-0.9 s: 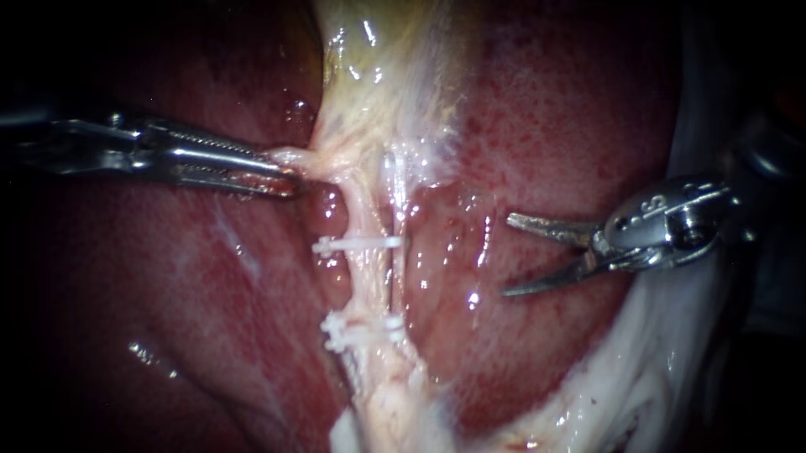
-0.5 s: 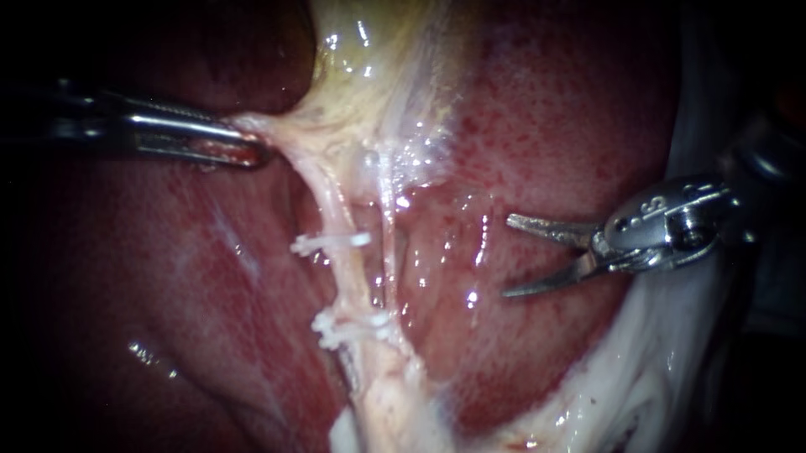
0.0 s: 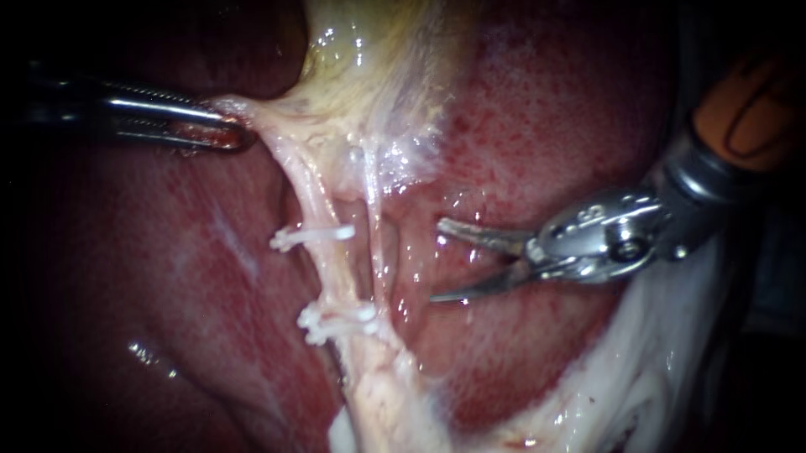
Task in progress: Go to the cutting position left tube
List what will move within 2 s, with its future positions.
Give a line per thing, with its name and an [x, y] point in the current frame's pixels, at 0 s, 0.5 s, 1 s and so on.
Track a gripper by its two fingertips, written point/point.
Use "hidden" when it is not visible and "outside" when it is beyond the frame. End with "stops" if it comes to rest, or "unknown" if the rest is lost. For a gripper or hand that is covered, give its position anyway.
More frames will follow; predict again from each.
right gripper: [438, 225]/[429, 301] [358, 250]/[344, 315] [343, 261]/[328, 318] [310, 264]/[299, 317] [272, 258]/[270, 312]

